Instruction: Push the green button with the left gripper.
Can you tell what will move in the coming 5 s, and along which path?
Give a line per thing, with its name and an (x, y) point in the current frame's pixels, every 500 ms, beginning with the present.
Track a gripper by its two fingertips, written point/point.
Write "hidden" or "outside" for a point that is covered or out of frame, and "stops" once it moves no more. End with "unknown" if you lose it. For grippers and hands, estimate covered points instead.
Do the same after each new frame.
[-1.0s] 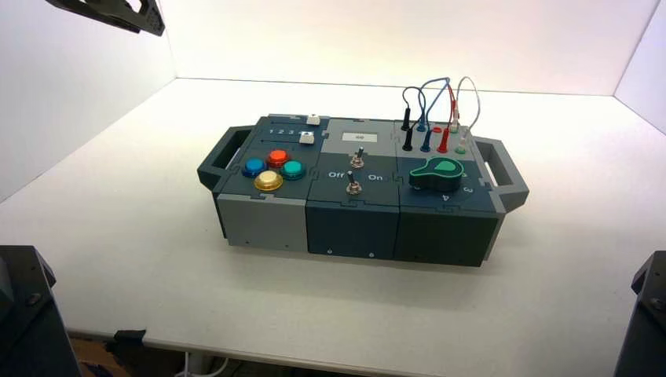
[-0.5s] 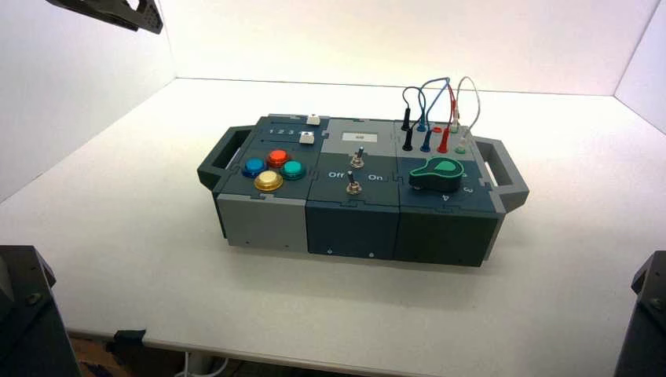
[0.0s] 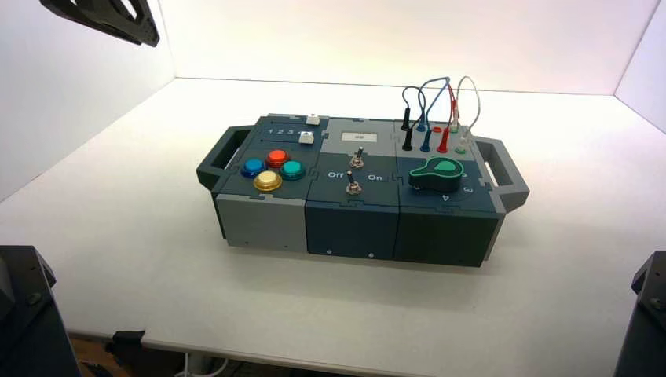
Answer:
robot's left gripper: (113, 36)/(150, 42) (187, 56)/(187, 56) (254, 124)/(254, 124) (282, 135)/(282, 135) (291, 156)/(292, 156) (292, 167)/(292, 167) (293, 171)/(293, 171) (303, 114)/(303, 114) (227, 29)/(287, 50) (196, 28)/(258, 49) (194, 37)/(255, 59)

